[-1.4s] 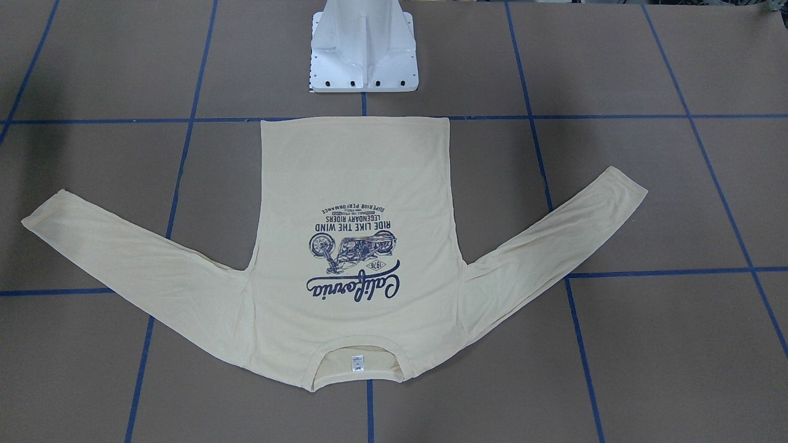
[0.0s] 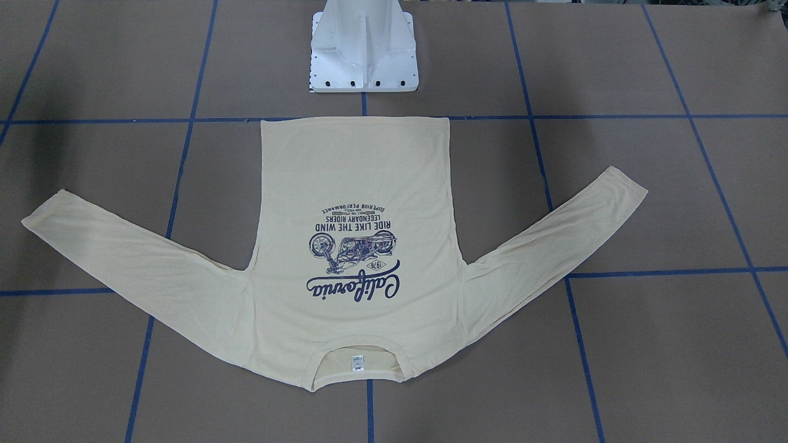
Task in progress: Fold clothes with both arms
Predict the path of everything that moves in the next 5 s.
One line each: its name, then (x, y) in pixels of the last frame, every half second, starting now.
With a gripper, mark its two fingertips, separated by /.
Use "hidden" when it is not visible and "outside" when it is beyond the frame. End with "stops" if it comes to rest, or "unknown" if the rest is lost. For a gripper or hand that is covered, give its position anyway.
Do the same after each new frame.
cream long-sleeve printed shirt: (350, 258) (350, 258) (350, 258) (350, 258) (350, 258) (350, 258) (350, 258) (357, 259) (364, 259) (372, 260) (376, 258)
robot's right gripper: outside (14, 202)/outside (31, 209)/outside (34, 213)/outside (37, 217)/outside (42, 218)/(6, 219) (41, 222)/(21, 222) (48, 226)/(48, 226) (168, 242)/(167, 242) (338, 223)/(337, 223) (430, 204)/(429, 204)

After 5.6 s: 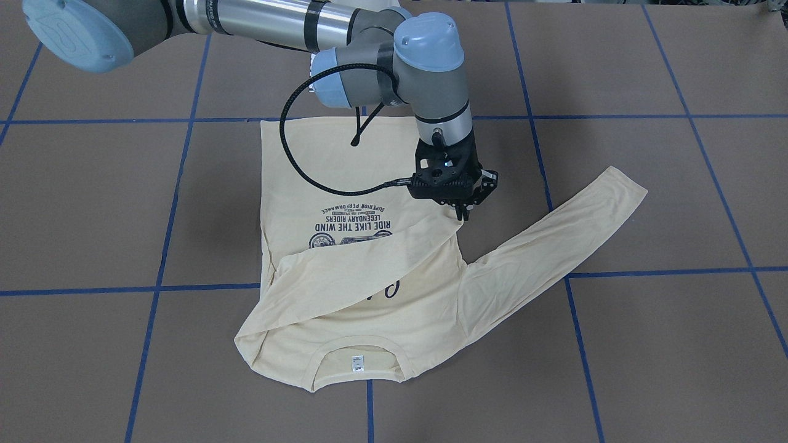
cream long-sleeve printed shirt: (380, 256) (380, 256) (380, 256) (380, 256) (380, 256) (380, 256) (379, 256) (378, 257) (375, 257) (369, 257) (363, 257)
robot's left gripper: outside/(787, 120) (783, 150)/(737, 133) (731, 173)/(688, 161) (683, 183)/(648, 172) (661, 190)/(632, 181) (655, 195)/(632, 188) (650, 195)/(634, 191) (637, 192)/(637, 192) (557, 199)/(557, 199) (413, 192)/(413, 192) (318, 202)/(318, 202)
robot's right gripper: (470, 223)/(466, 223) (500, 238)/(466, 236) (435, 251)/(388, 245) (318, 245)/(277, 235) (283, 246)/(245, 234) (279, 246)/(242, 234) (279, 246)/(241, 234) (274, 246)/(237, 234) (212, 246)/(177, 233) (133, 253)/(96, 241) (87, 251)/(48, 240)

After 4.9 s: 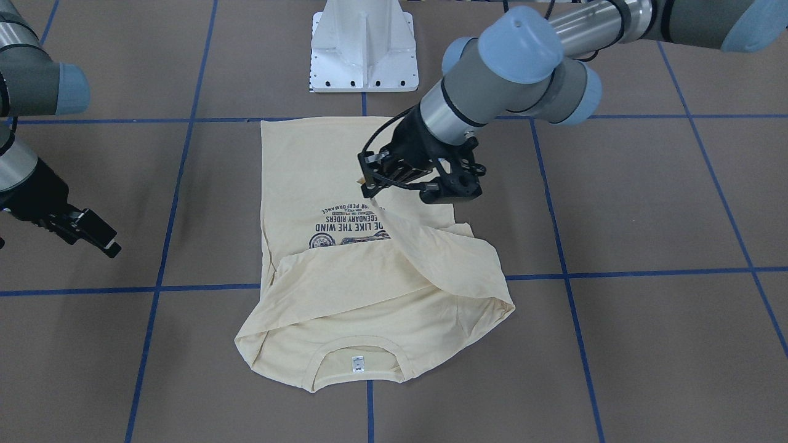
robot's left gripper: (329, 200)/(329, 200) (277, 208)/(276, 208) (269, 206)/(268, 207) (262, 211)/(242, 213) (306, 183)/(259, 181) (388, 172)/(345, 164) (416, 173)/(374, 165) (417, 174)/(375, 166) (418, 174)/(376, 167) (421, 176)/(379, 169) (445, 152)/(409, 151)
robot's right gripper: (92, 252)/(53, 241) (79, 250)/(39, 239) (77, 252)/(38, 241) (82, 253)/(42, 242) (159, 229)/(124, 218) (248, 175)/(219, 162) (280, 128)/(254, 114) (277, 125)/(253, 113) (272, 127)/(256, 118) (265, 122)/(265, 122) (265, 119)/(265, 119)

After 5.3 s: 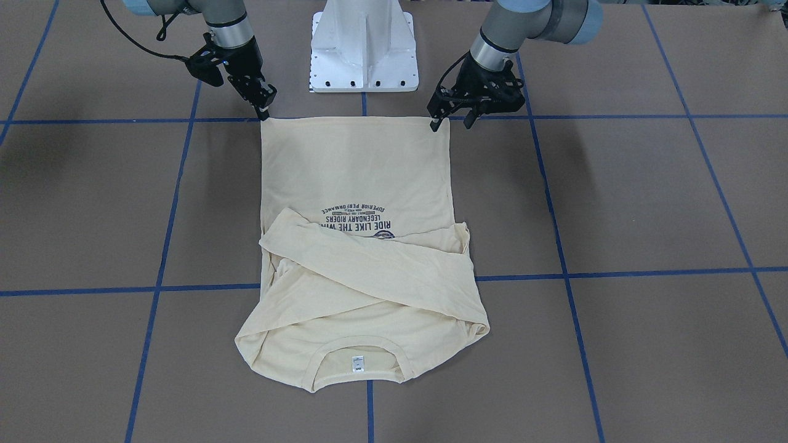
cream long-sleeve printed shirt: (358, 256) (358, 256) (358, 256) (358, 256) (358, 245) (357, 234) (357, 224) (358, 228) (360, 248) (362, 269) (362, 273)
robot's left gripper: (463, 129)/(432, 131) (459, 115)/(433, 119) (458, 117)/(436, 121) (451, 120)/(440, 122) (442, 117)/(442, 117) (438, 92)/(438, 92) (440, 64)/(440, 64) (449, 99)/(449, 99) (465, 172)/(465, 172) (486, 209)/(486, 209) (488, 267)/(487, 267)
robot's right gripper: (265, 119)/(265, 119) (264, 120)/(264, 119) (263, 120)/(263, 120) (262, 120)/(262, 120) (262, 119)/(262, 119) (256, 101)/(255, 101) (257, 80)/(256, 80) (251, 115)/(251, 115) (240, 191)/(240, 191) (221, 256)/(220, 256) (236, 310)/(236, 310)

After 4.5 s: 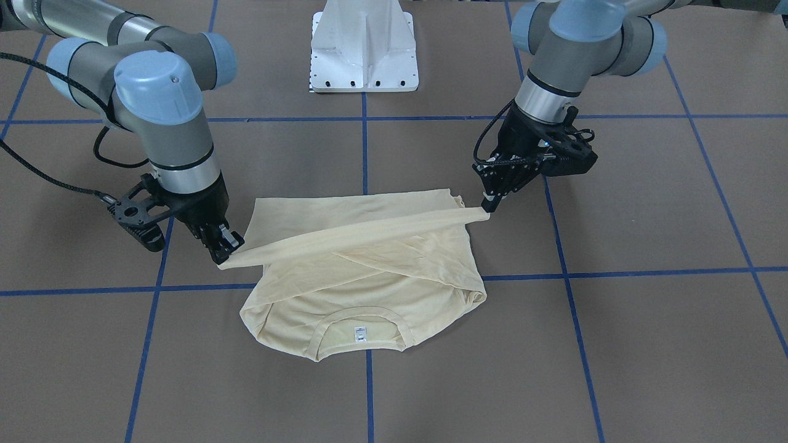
robot's left gripper: (486, 210)/(486, 211) (488, 269)/(487, 269) (490, 299)/(490, 299) (495, 309)/(491, 310) (507, 312)/(489, 317) (515, 312)/(496, 316) (521, 309)/(502, 313) (522, 308)/(502, 312) (526, 308)/(507, 312) stops
robot's right gripper: (221, 258)/(221, 258) (236, 311)/(236, 311) (242, 332)/(241, 332) (249, 341)/(239, 334) (274, 352)/(237, 328) (261, 294)/(227, 271) (247, 244)/(228, 221) (250, 230)/(233, 210) (267, 223)/(251, 206) (271, 221)/(260, 210) (266, 212)/(266, 212)

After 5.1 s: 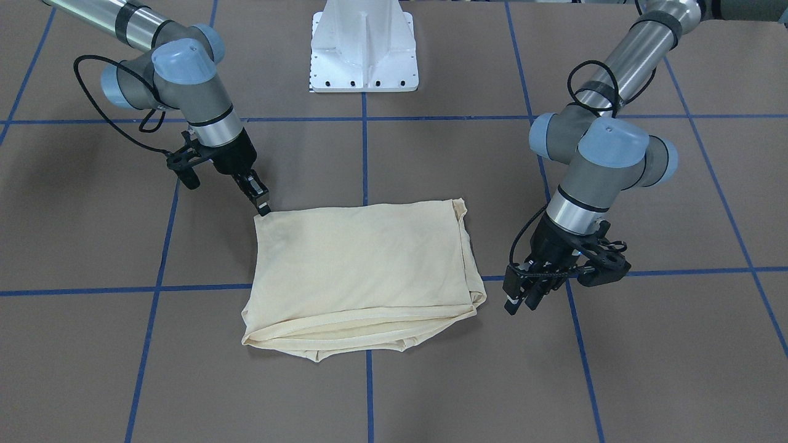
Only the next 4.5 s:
cream long-sleeve printed shirt: (362, 277) (362, 277) (362, 277) (362, 277) (362, 277) (354, 259) (345, 238) (332, 209) (320, 182) (320, 182)
robot's left gripper: (528, 308)/(509, 312) (531, 307)/(512, 312) (531, 307)/(512, 311) (531, 307)/(512, 311) (532, 307)/(513, 312) (532, 307)/(513, 312) (524, 301)/(505, 305) (505, 281)/(486, 283) (491, 245)/(472, 246) (449, 197)/(429, 201)
robot's right gripper: (265, 211)/(265, 211) (263, 208)/(263, 208) (266, 217)/(255, 205) (266, 223)/(254, 210) (263, 220)/(260, 217) (263, 213)/(263, 213) (279, 146)/(279, 146) (289, 78)/(288, 78) (301, 72)/(278, 61) (304, 105)/(277, 91)

